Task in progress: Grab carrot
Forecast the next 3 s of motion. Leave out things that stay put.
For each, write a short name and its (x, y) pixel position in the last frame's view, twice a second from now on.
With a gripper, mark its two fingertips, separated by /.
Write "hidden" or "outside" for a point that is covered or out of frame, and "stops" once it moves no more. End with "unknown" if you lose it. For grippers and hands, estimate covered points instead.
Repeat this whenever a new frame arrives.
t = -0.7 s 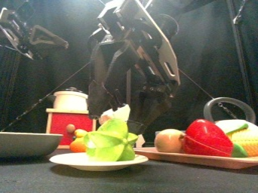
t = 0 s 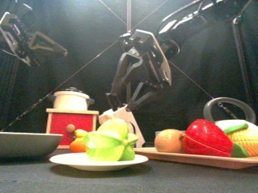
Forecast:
robot's left gripper: (63, 52)/(59, 44) (78, 53)/(74, 44) (94, 62)/(91, 49) (97, 98)/(89, 85) (92, 122)/(81, 115) (92, 135)/(80, 130) (91, 136)/(80, 132)
robot's right gripper: (119, 87)/(133, 103) (130, 71)/(136, 87) (164, 61)/(165, 77) (172, 54)/(170, 72) (172, 56)/(171, 75) (172, 59)/(172, 77) (172, 61)/(172, 79)

